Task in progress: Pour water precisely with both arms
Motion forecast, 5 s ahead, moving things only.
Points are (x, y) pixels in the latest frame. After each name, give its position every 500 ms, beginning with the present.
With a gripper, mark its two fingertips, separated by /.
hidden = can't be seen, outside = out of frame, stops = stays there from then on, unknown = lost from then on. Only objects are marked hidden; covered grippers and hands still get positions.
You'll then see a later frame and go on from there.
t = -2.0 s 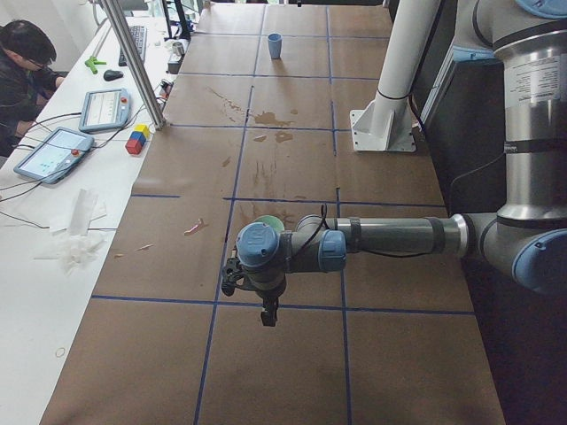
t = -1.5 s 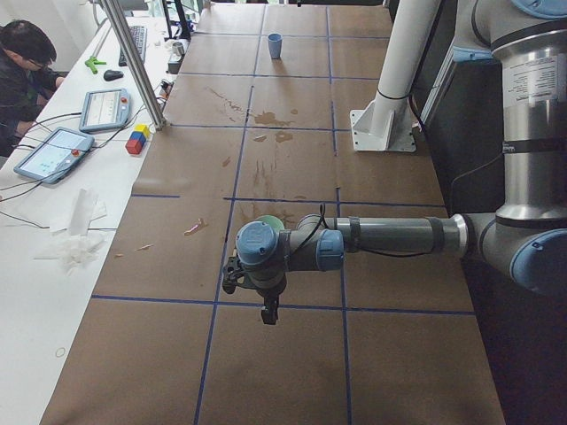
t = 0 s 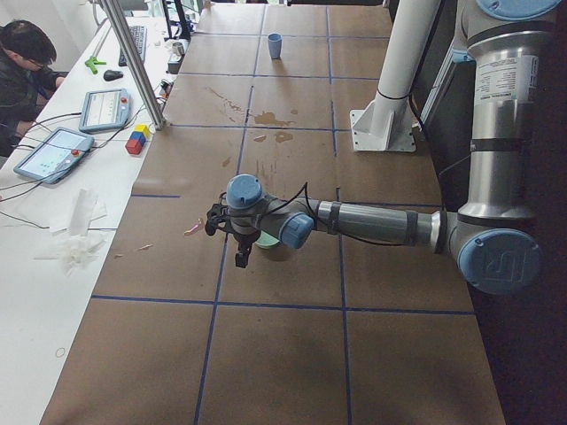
light green bowl: (268, 231) (268, 231) (268, 231) (268, 231) (267, 222) (257, 169) (264, 150) (271, 132) (276, 120) stops
robot's left gripper: (246, 262)/(253, 236) (262, 257)/(262, 234) (268, 262)/(268, 241) (269, 250)/(269, 248) (267, 237)/(267, 237) (261, 186)/(261, 186) (272, 146)/(272, 146) (276, 132)/(276, 131) (280, 132)/(280, 132) (281, 133)/(280, 131) (281, 137)/(277, 121)

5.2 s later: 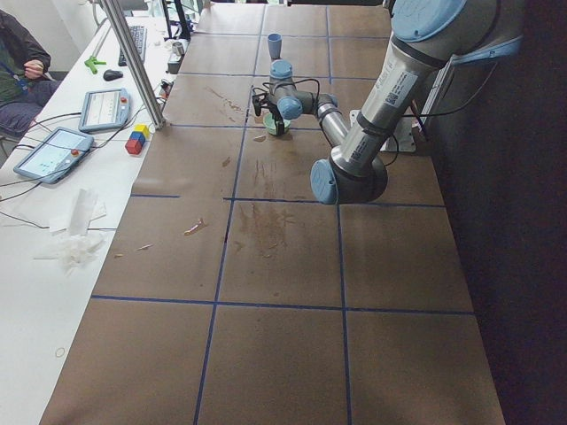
robot's left gripper: (279, 136)/(276, 120) (274, 144)/(273, 126) (273, 158)/(274, 140) stops
robot's right gripper: (292, 8)/(289, 2) (291, 7)/(287, 1) (289, 8)/(286, 2) (288, 17)/(287, 11) (290, 32)/(288, 24) (290, 48)/(289, 40) (289, 51)/(288, 43) (286, 51)/(285, 41) (283, 51)/(282, 42) (281, 52)/(280, 43) (279, 54)/(278, 44)

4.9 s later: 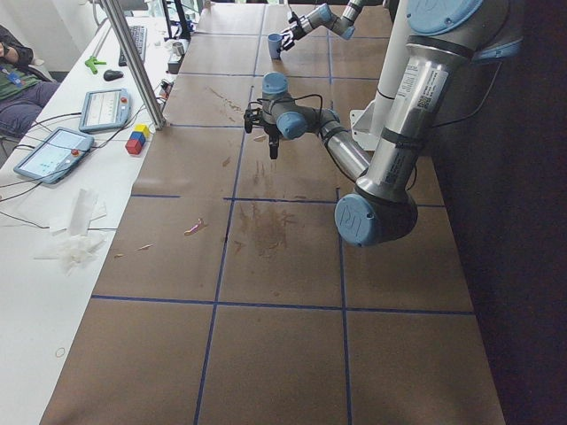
blue cup: (275, 46) (275, 46) (274, 46) (273, 46) (272, 46) (271, 45) (269, 44) (266, 44) (265, 48) (266, 60) (268, 72)
robot's right gripper: (280, 53)/(279, 44) (278, 55)/(278, 45) (278, 55)/(277, 45) (277, 53)/(276, 43) (274, 54)/(273, 45) (273, 53)/(272, 44) (272, 51)/(270, 42) (269, 54)/(266, 44) (264, 57)/(260, 45) (259, 69)/(255, 55) (268, 86)/(264, 70)

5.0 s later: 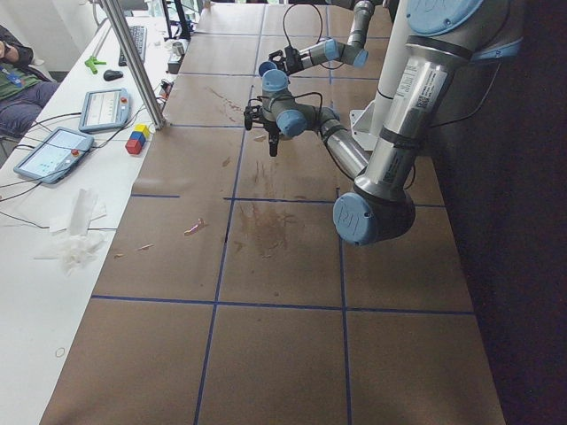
robot's right gripper: (269, 86)/(265, 70) (272, 97)/(269, 80) (272, 98)/(267, 82) (271, 97)/(267, 82) (271, 96)/(266, 82) (271, 95)/(266, 82) (271, 96)/(266, 82) (271, 96)/(266, 82) (271, 96)/(266, 81) (270, 93)/(265, 77) (267, 92)/(262, 76)

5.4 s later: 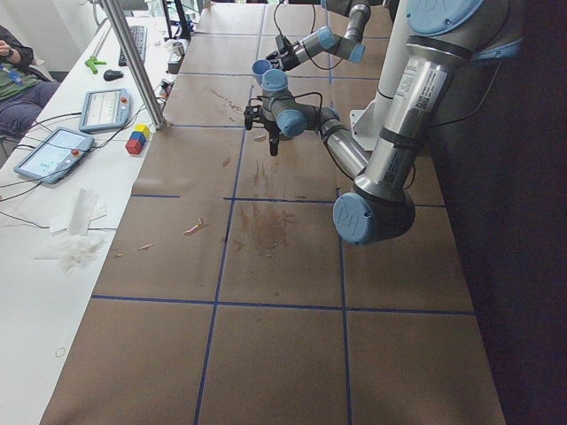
blue cup: (262, 73) (264, 55) (267, 46) (269, 42) (270, 43) (271, 43) stops
robot's right gripper: (264, 87)/(261, 74) (264, 68)/(263, 57) (270, 52)/(270, 43) (270, 50)/(270, 42) (270, 51)/(271, 43) (271, 51)/(272, 43) (272, 51)/(273, 43) (273, 51)/(273, 42) (274, 49)/(274, 41) (277, 46)/(277, 38) (280, 48)/(280, 41)

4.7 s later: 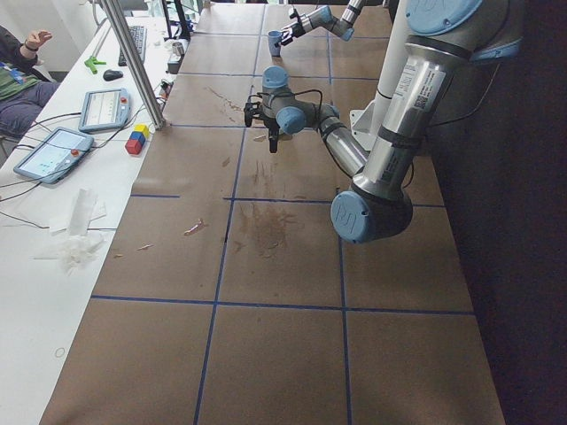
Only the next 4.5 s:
robot's right gripper: (278, 47)/(278, 39) (282, 48)/(282, 41) (289, 47)/(288, 40) (297, 41)/(295, 35) (303, 36)/(300, 30) (304, 30)/(301, 24) (300, 16)/(297, 11) (296, 6)/(294, 2) outside outside

